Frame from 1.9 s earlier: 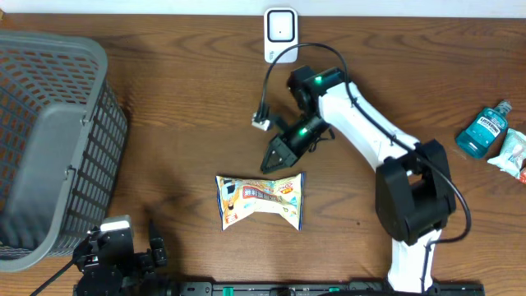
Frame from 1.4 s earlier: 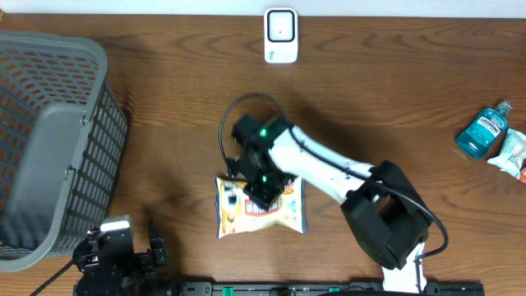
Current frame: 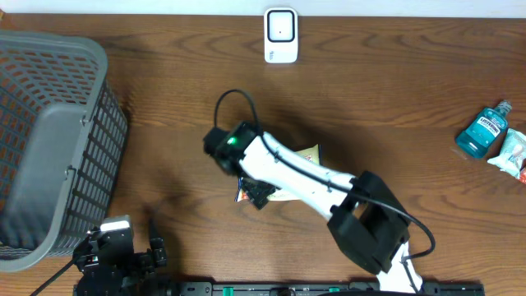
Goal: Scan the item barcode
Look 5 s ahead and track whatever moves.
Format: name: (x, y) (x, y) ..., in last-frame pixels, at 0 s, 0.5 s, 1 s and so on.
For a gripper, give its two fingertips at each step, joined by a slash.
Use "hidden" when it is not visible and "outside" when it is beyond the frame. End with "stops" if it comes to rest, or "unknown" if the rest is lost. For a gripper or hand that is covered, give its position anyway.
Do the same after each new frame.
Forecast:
yellow and white snack bag: (279, 174) (284, 172) (295, 163) (278, 172) (261, 172) (260, 165) (271, 157) (287, 148) (303, 140) (320, 132) (303, 83)
robot's right gripper: (270, 197)/(296, 173) (269, 200)/(293, 172) (291, 170)/(299, 164) (271, 198)/(272, 197) (251, 181)/(251, 181) (249, 176)/(249, 176) (271, 152)/(272, 153) (277, 147)/(277, 148) (306, 144)/(306, 145) (311, 137)/(312, 137) (287, 58)/(288, 58)

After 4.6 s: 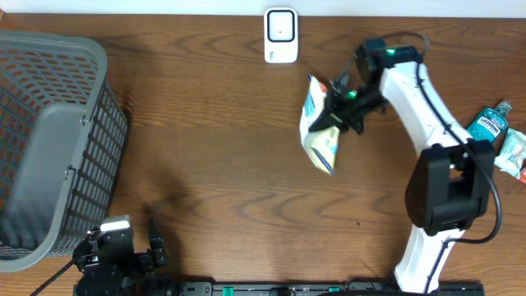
yellow and white snack bag: (321, 125) (299, 73) (281, 30) (279, 26) (291, 28) (364, 57) (436, 86) (457, 97) (464, 101) stops
robot's right gripper: (312, 129)/(313, 130) (288, 39)/(288, 40) (287, 14)/(288, 14) outside (276, 2)/(277, 2) (309, 47)/(310, 47) (441, 63)/(442, 63) (459, 88)/(487, 112) (477, 32)/(523, 67) (498, 45)/outside (498, 53)/outside

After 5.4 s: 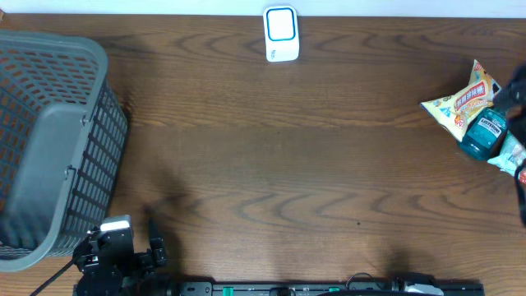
robot's left gripper: (98, 228)/(150, 221) (98, 228)/(150, 221) (98, 228)/(150, 220) (98, 228)/(150, 221) (98, 228)/(150, 221) (98, 228)/(150, 221) (98, 228)/(150, 221) (99, 228)/(150, 221) (106, 225)/(155, 218) (117, 224)/(162, 220) (116, 200)/(163, 196)
robot's right gripper: (524, 65)/outside (463, 140)/(500, 168) (430, 155)/(463, 168) (409, 156)/(445, 166) (404, 161)/(442, 173) (404, 161)/(442, 173) (406, 161)/(445, 174) (407, 161)/(449, 174) (405, 164)/(454, 172) stops

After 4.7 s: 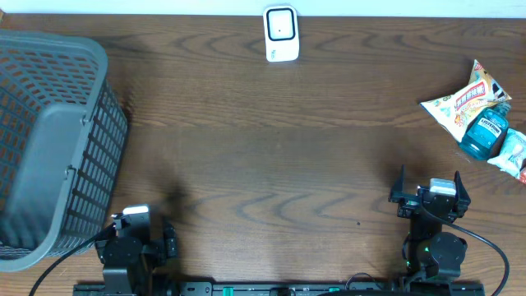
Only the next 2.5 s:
robot's left gripper: (116, 224)/(162, 219) (123, 184)/(171, 184) (139, 171)/(183, 173) (133, 169)/(178, 168) stops

